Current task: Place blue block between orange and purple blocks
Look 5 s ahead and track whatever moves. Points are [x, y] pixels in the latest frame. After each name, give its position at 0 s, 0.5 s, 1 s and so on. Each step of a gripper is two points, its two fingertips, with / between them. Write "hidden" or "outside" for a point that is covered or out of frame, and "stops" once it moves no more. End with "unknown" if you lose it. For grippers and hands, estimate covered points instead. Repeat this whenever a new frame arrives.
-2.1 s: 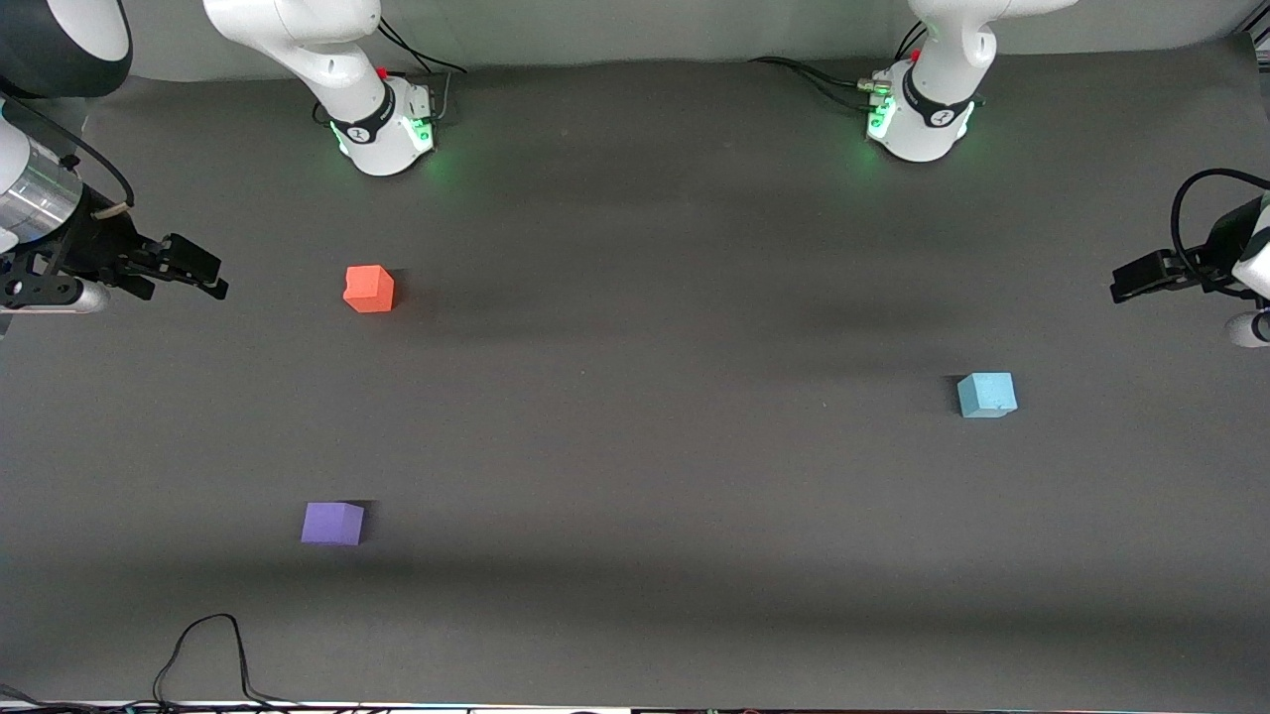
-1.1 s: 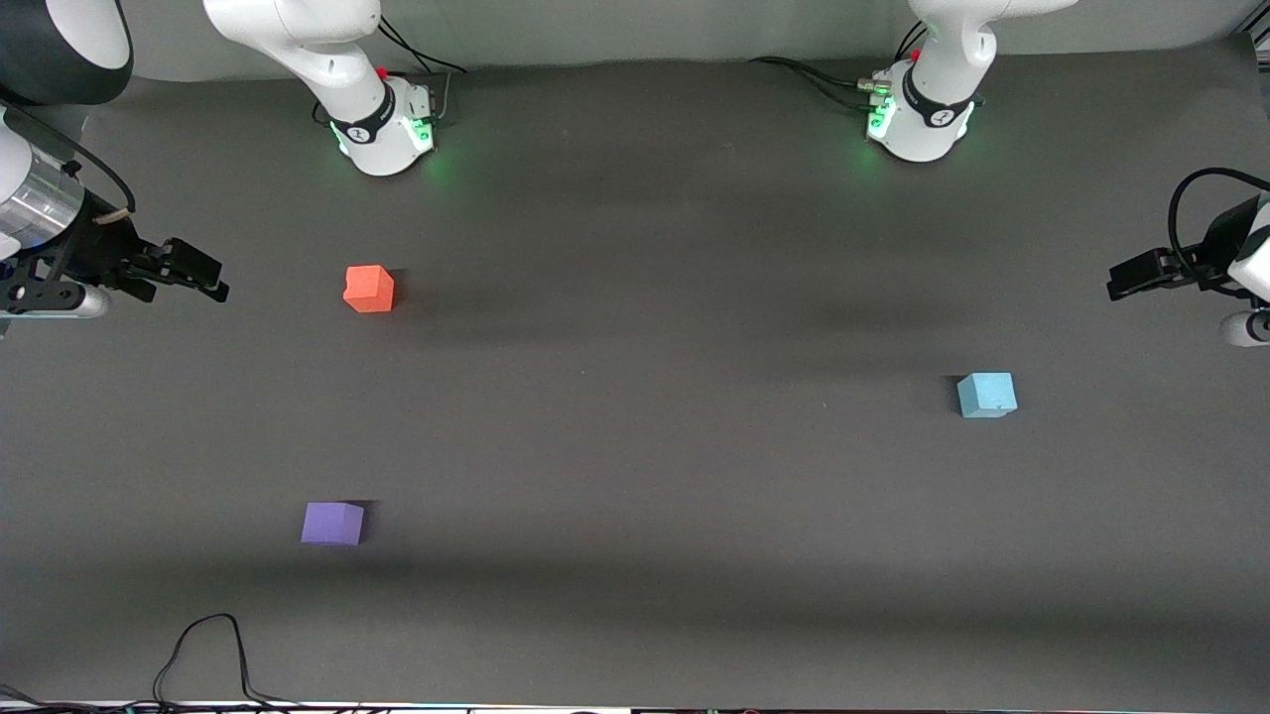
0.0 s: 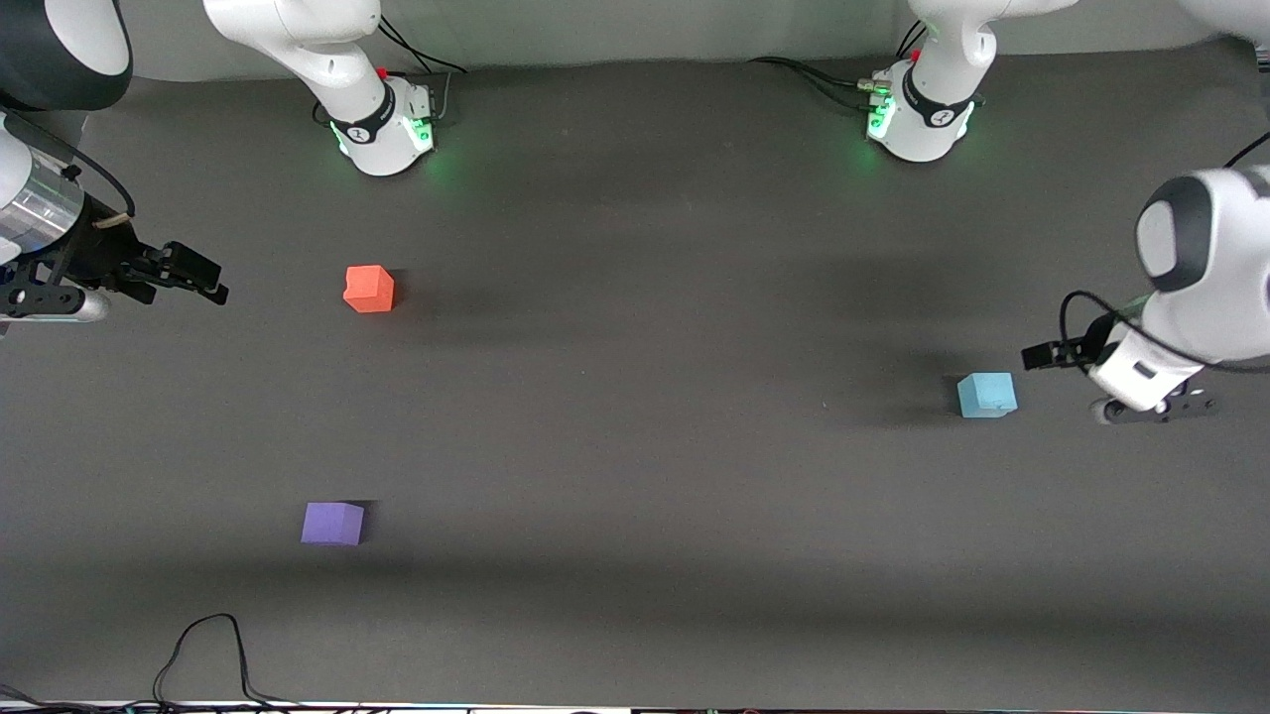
light blue block: [986, 395] [986, 395] [986, 395] [991, 392] [1028, 376] [1099, 314] [1084, 257] [878, 272] [712, 310] [669, 344] [633, 373]
robot's left gripper: [1031, 363]/[1095, 356] [997, 395]/[1055, 389] [976, 399]/[1030, 394] [970, 399]/[1018, 393] [993, 404]/[1024, 401] [1104, 308]/[1145, 302] [1115, 260]/[1160, 255] [863, 266]/[905, 257] [657, 324]/[694, 313] [617, 366]/[647, 357] [617, 378]/[645, 370]

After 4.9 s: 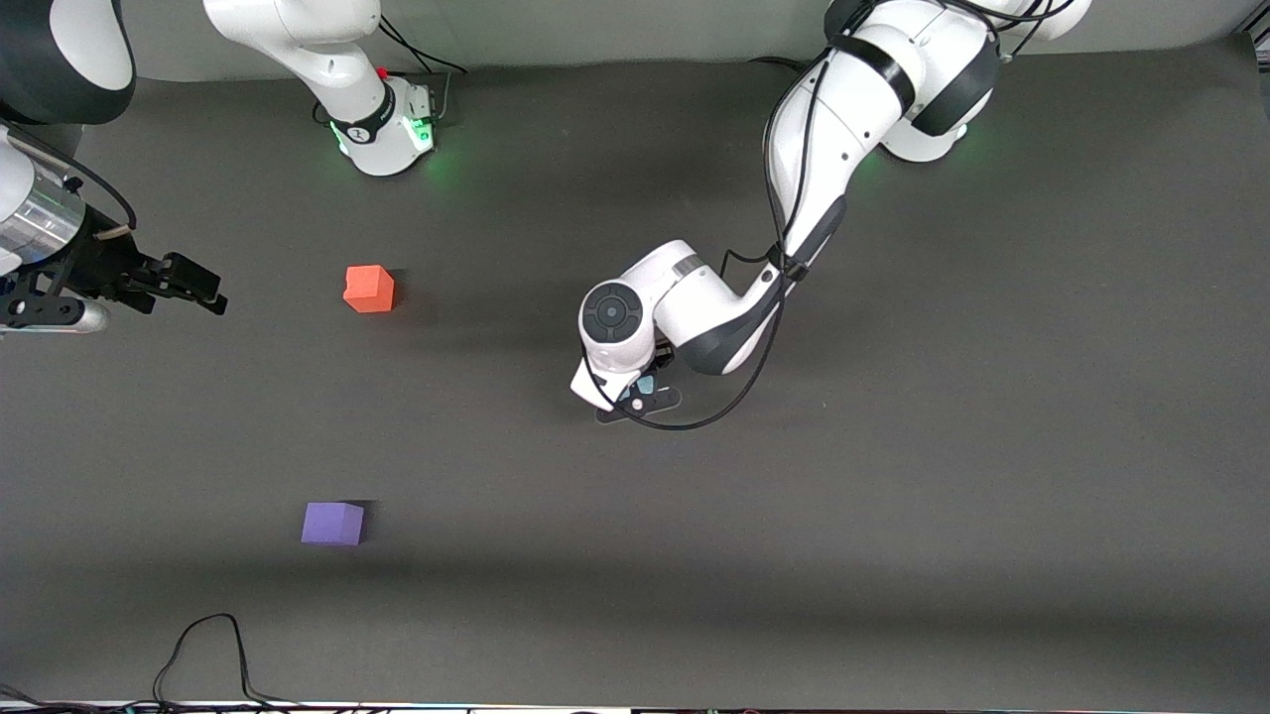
light blue block: [633, 373] hidden [633, 373] [633, 373] [633, 373] hidden hidden [633, 373] [630, 375] [589, 387] [430, 399]
robot's left gripper: [617, 377]/[645, 370] [613, 388]/[661, 375] [720, 394]/[785, 375] [942, 367]/[1020, 355] [1090, 313]/[1174, 302] [1093, 294]/[1178, 284] [1080, 293]/[1161, 284] stops
robot's right gripper: [155, 307]/[221, 308] [156, 309]/[222, 309] [184, 310]/[252, 306] [333, 322]/[403, 310] [530, 359]/[596, 348] [614, 386]/[672, 376] [598, 387]/[651, 380] [610, 369]/[661, 366] [617, 372]/[653, 370] [577, 385]/[611, 385] [386, 392]/[422, 395]

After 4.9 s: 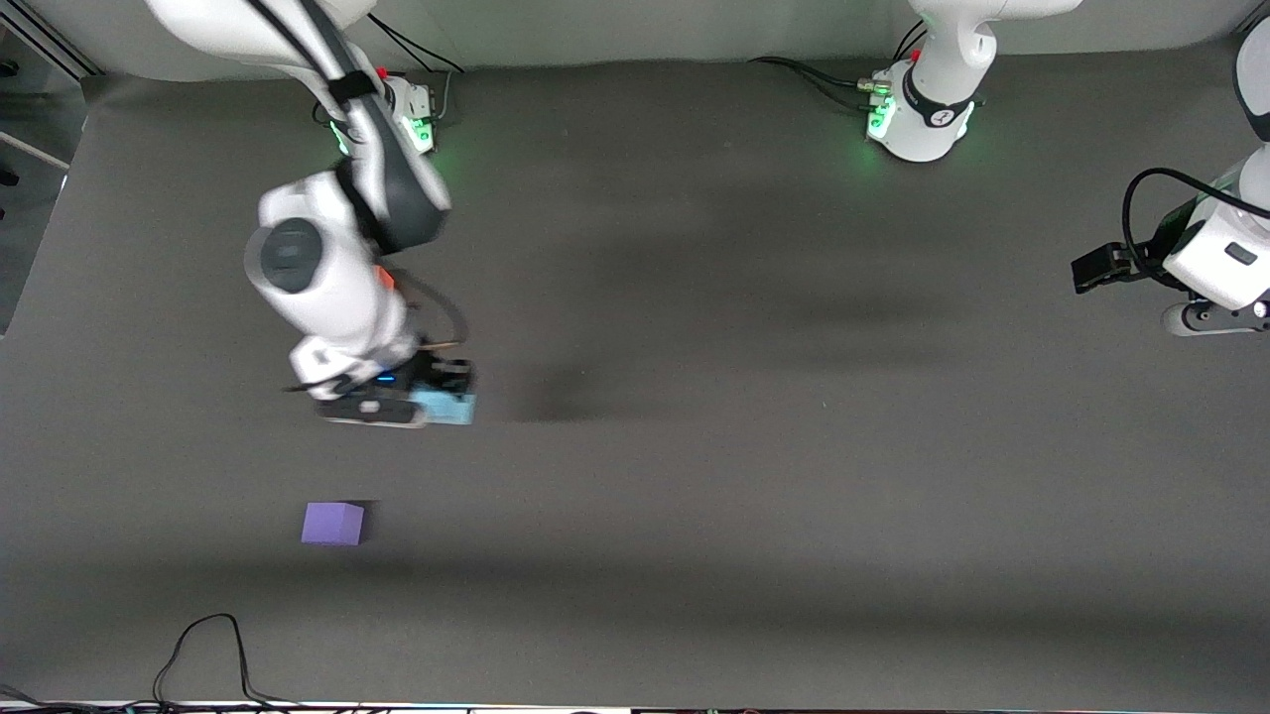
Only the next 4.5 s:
light blue block: [447, 401] [333, 393] [340, 398] [346, 403] stops
robot's right gripper: [417, 393]/[453, 396] [316, 387]/[349, 388] [325, 401]/[355, 402] [330, 402]/[359, 403] [329, 402]/[361, 403] [314, 406]/[365, 405] [278, 396]/[331, 389] [204, 366]/[266, 352] [177, 302]/[243, 292] [175, 261]/[247, 254]

